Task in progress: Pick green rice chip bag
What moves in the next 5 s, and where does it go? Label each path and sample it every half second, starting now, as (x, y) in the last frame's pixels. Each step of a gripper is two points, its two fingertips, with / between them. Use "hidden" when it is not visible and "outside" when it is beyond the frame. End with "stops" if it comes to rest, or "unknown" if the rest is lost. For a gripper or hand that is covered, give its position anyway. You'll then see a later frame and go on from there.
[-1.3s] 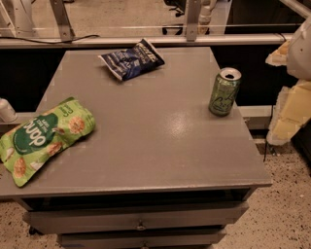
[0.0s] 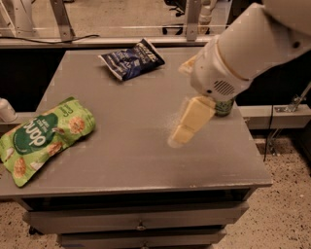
green rice chip bag: (45, 138) (45, 138) (45, 138) (45, 138) (45, 138) (45, 138) (42, 135) (39, 132) (38, 131) (51, 121) (64, 110)
robot gripper: (173, 143)/(180, 70) (141, 141)/(154, 67) (123, 141)/(139, 69) (111, 141)/(129, 72) (100, 142)/(120, 75) (84, 141)/(105, 81) (73, 137)/(92, 89) (65, 132)/(79, 99) (63, 128)/(76, 103) (76, 117)/(90, 93) (89, 105)/(104, 84)

